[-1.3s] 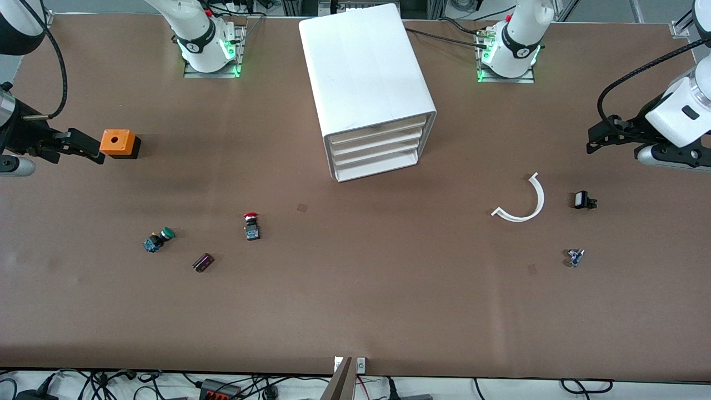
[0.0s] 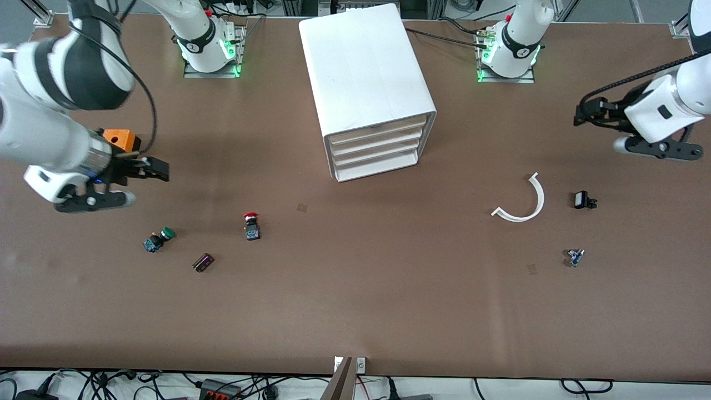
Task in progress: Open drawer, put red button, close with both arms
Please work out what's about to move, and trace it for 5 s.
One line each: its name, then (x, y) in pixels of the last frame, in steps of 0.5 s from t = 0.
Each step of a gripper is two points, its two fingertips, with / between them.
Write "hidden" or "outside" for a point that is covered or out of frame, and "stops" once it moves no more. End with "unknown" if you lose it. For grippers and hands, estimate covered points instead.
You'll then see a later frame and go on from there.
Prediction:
white drawer: (368, 98) (368, 98) (368, 98) (368, 98) (368, 98) (368, 98) (370, 108) (373, 122) (375, 129) (377, 136) (377, 137)
robot's left gripper: (575, 123)/(616, 129) (521, 96)/(555, 109) (454, 135)/(479, 150) (420, 160)/(433, 177) (404, 146)/(413, 161) (401, 136)/(405, 146) (402, 141)/(403, 144) (412, 175)/(414, 179) (433, 177)/(443, 194) (473, 174)/(502, 189) (508, 201)/(544, 215)
robot's right gripper: (127, 182)/(165, 178) (187, 215)/(221, 208) (223, 232)/(253, 224) (237, 233)/(265, 224) (240, 232)/(264, 225) (248, 241)/(260, 237) (242, 250)/(256, 245) (268, 247)/(283, 241) (335, 215)/(349, 208) (370, 180)/(384, 174) (366, 175)/(379, 169)

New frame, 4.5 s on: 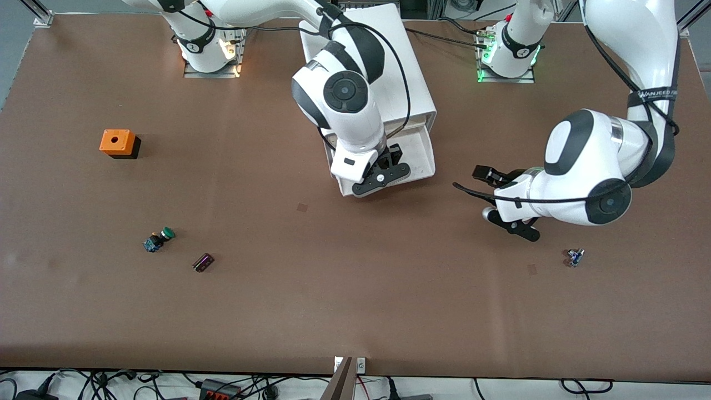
red push button: hidden hidden hidden hidden (375, 167) (375, 167) (374, 163) (371, 153) (369, 141) stops
white drawer: (377, 137) (377, 137) (377, 137) (377, 137) (377, 137) (377, 137) (375, 131) (372, 119) (369, 102) stops
robot's left gripper: (475, 175)/(504, 190) (509, 202)/(544, 215) (509, 208)/(544, 221) (508, 208)/(544, 221) (496, 219)/(533, 225) (426, 226)/(460, 226) (381, 210)/(412, 209) (370, 175)/(400, 173) (367, 159)/(398, 158) (367, 153)/(397, 153) (393, 177)/(426, 175)
robot's right gripper: (369, 179)/(383, 173) (366, 175)/(379, 170) (368, 175)/(382, 171) (363, 180)/(390, 173) (287, 219)/(324, 217) (181, 246)/(220, 243) (122, 227)/(164, 228) (58, 205)/(100, 207) (41, 176)/(84, 177) (54, 166)/(96, 168) (55, 159)/(96, 160)

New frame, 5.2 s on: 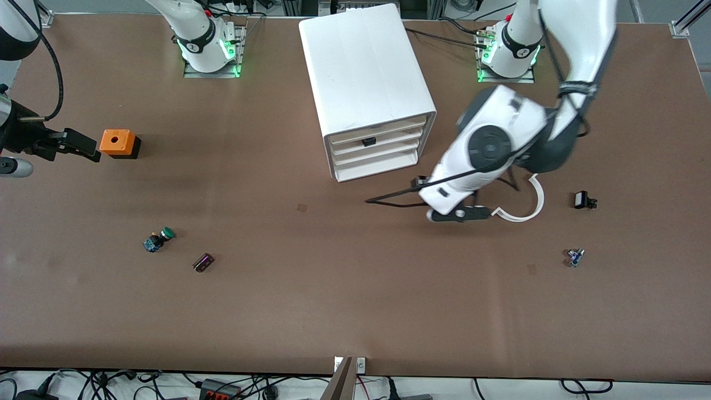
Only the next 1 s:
robot's left gripper: (422, 189)/(456, 187) (512, 184)/(553, 189) (572, 153)/(614, 159)

